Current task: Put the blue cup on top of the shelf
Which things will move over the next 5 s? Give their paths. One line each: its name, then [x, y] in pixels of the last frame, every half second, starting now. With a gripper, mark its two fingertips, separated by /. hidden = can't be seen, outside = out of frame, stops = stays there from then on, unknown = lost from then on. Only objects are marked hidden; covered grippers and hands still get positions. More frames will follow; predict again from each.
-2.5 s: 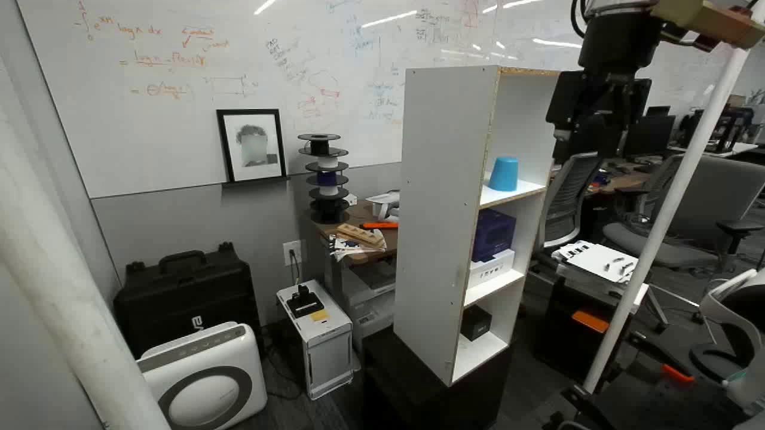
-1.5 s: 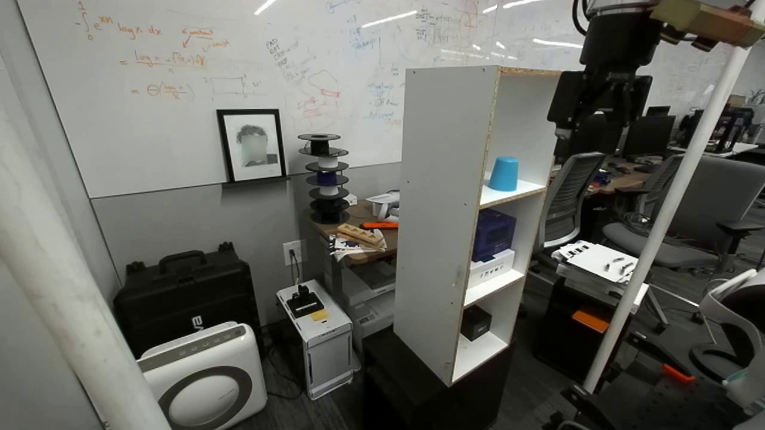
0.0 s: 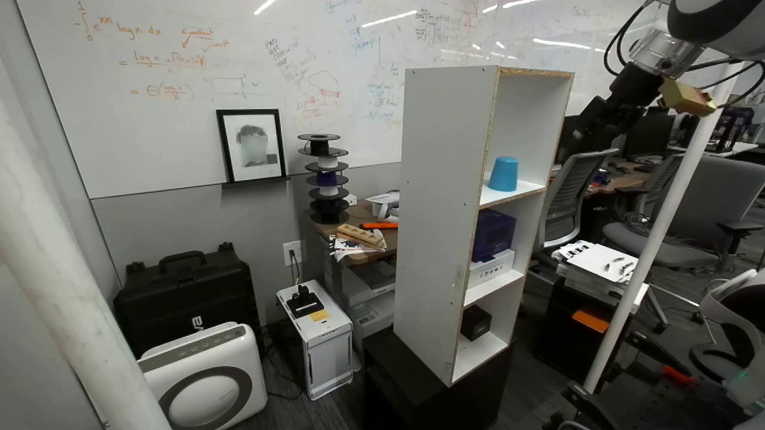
gripper: [596, 150]/[572, 150] [575, 150]/[551, 153] [554, 156]/[529, 159] [552, 156]/[527, 159] [530, 157]/[506, 158] [532, 165]/[510, 167] [536, 160]/[512, 163] [528, 159]/[505, 160] [517, 176]/[497, 177] [512, 177]/[495, 178] [512, 181]/[495, 183]

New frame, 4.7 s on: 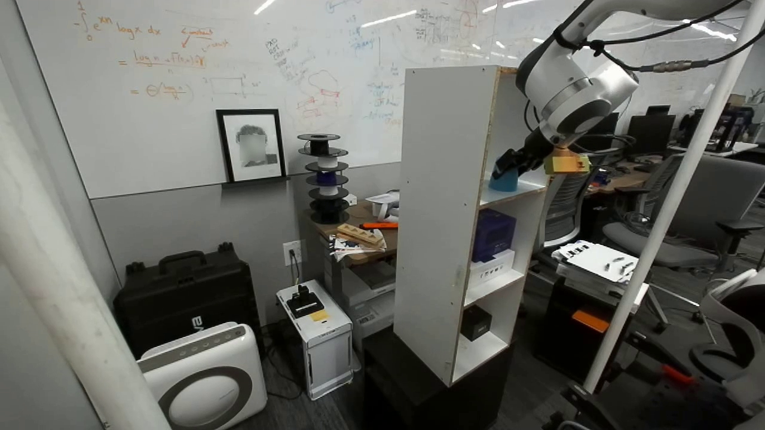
blue cup: [504, 174] [508, 183] [525, 198] [526, 177] [536, 133] [546, 87] [557, 41] [558, 31] [559, 21] [542, 33] [520, 47]
gripper: [513, 178]/[495, 179] [515, 184]/[497, 186] [534, 198]/[513, 203] [535, 180]/[514, 184] [546, 142]/[523, 142] [559, 87]/[535, 82] [568, 43]/[543, 33] [578, 19]/[555, 3] [574, 27]/[552, 10] [551, 40]/[530, 24] [527, 58]/[505, 46]

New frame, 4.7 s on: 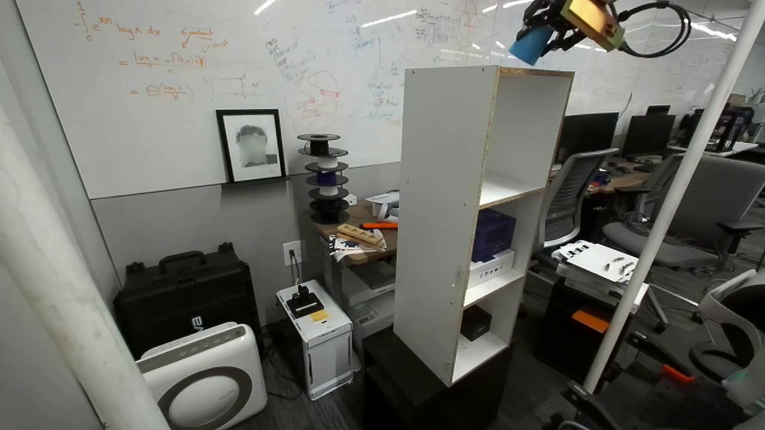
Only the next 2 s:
blue cup: [532, 42] [515, 49] stops
gripper: [540, 53]/[519, 39] [529, 59]/[503, 48] [529, 60]/[498, 50] [524, 38]/[492, 26] [519, 62]/[487, 54]

